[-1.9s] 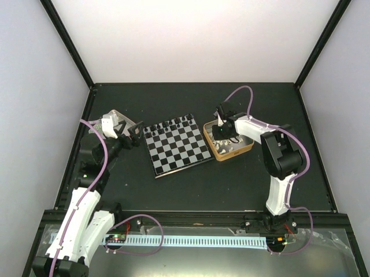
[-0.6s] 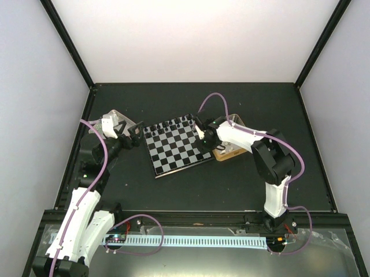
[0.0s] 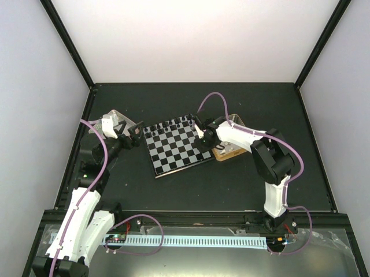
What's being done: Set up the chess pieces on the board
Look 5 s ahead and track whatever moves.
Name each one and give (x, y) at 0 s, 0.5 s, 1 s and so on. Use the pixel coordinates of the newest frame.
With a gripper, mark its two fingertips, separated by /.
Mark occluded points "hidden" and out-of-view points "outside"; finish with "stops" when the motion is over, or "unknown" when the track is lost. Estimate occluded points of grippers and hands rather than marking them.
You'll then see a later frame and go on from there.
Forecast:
white chess pawn: hidden (220, 143) (220, 143) hidden hidden hidden hidden hidden hidden (196, 151) (196, 151)
right gripper: (200, 150)/(206, 148) (210, 137)/(216, 136) (217, 141)/(224, 140) (218, 142)/(223, 141) (218, 143)/(223, 141) (211, 142)/(215, 140) (201, 144)/(205, 143) (197, 147)/(202, 145) (199, 143)/(205, 142) (202, 140)/(208, 138) (219, 139)/(225, 138)

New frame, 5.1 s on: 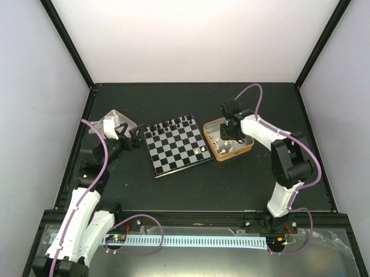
white chess pawn: (229, 143) hidden hidden hidden hidden hidden (190, 153) stops
right gripper: (225, 138)/(231, 138) (224, 143)/(230, 142) (224, 140)/(228, 140) (213, 136)/(218, 136) (185, 153)/(189, 151) (184, 153)/(189, 151) (187, 154)/(191, 152) (186, 154)/(192, 152) (189, 150)/(196, 148) (214, 135)/(221, 134) (214, 137)/(220, 136)

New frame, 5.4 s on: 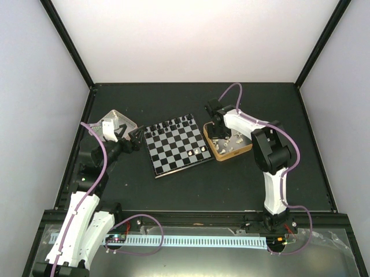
white chess pawn: (217, 139) hidden hidden hidden hidden hidden hidden (183, 155) stops
left gripper: (126, 125)/(143, 126) (123, 123)/(140, 126) (122, 123)/(140, 126) (123, 123)/(140, 125) (123, 123)/(140, 125) (123, 122)/(141, 124) (123, 119)/(141, 121) (122, 115)/(140, 117) stops
right gripper: (214, 138)/(219, 138) (203, 140)/(207, 139) (188, 149)/(193, 148) (180, 157)/(185, 155) (180, 156)/(185, 155) (186, 152)/(191, 151) (201, 141)/(207, 141) (217, 134)/(224, 135) (217, 136)/(223, 138) (216, 139)/(222, 140) (216, 140)/(222, 142)

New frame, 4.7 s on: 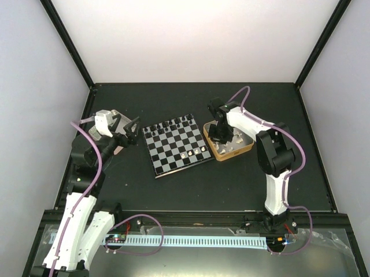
right gripper: (216, 140)/(222, 141) (216, 140)/(222, 142) (217, 141)/(222, 142) (210, 143)/(215, 144) (200, 150)/(205, 149) (193, 159)/(198, 157) (191, 160)/(195, 158) (190, 160)/(195, 158) stops

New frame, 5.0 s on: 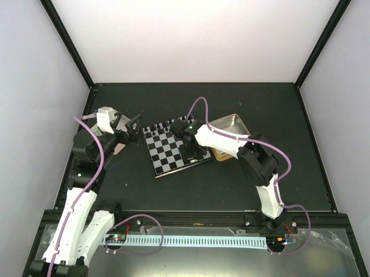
white chess pawn: hidden hidden hidden hidden hidden hidden hidden hidden hidden (173, 148) (173, 158)
left gripper: (121, 113)/(140, 115) (121, 113)/(140, 115) (122, 113)/(141, 115) (123, 113)/(142, 114) (124, 113)/(142, 114) (125, 113)/(143, 114) (127, 114)/(145, 115) (133, 118)/(149, 120) (143, 128)/(154, 133) (153, 137)/(159, 145) (153, 146)/(158, 154)
right gripper: (188, 160)/(195, 158) (195, 153)/(202, 152) (211, 141)/(218, 141) (224, 138)/(230, 139) (224, 137)/(230, 139) (224, 136)/(229, 138) (224, 135)/(229, 136) (216, 135)/(220, 136) (194, 140)/(198, 142) (173, 146)/(176, 149) (170, 156)/(175, 158)

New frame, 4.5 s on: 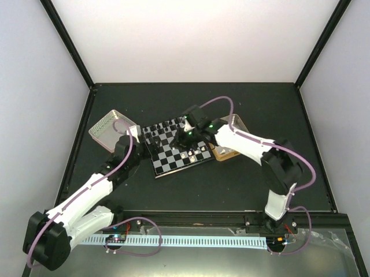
white chess pawn: (173, 148) (173, 159) (169, 173) (164, 188) (160, 193) (160, 196) hidden hidden hidden hidden hidden
left gripper: (153, 138)/(159, 145) (153, 146)/(158, 155) (154, 152)/(159, 162) (156, 157)/(160, 168) (152, 161)/(155, 171) (140, 162)/(144, 172) (127, 156)/(133, 167) (125, 153)/(132, 164) stops
right gripper: (172, 146)/(175, 149) (170, 156)/(175, 158) (170, 158)/(175, 159) (171, 154)/(176, 156) (170, 175)/(175, 174) (162, 193)/(168, 194) (158, 200)/(164, 203) (164, 200)/(169, 203) (168, 199)/(173, 203) (166, 199)/(171, 203) (167, 193)/(171, 196)

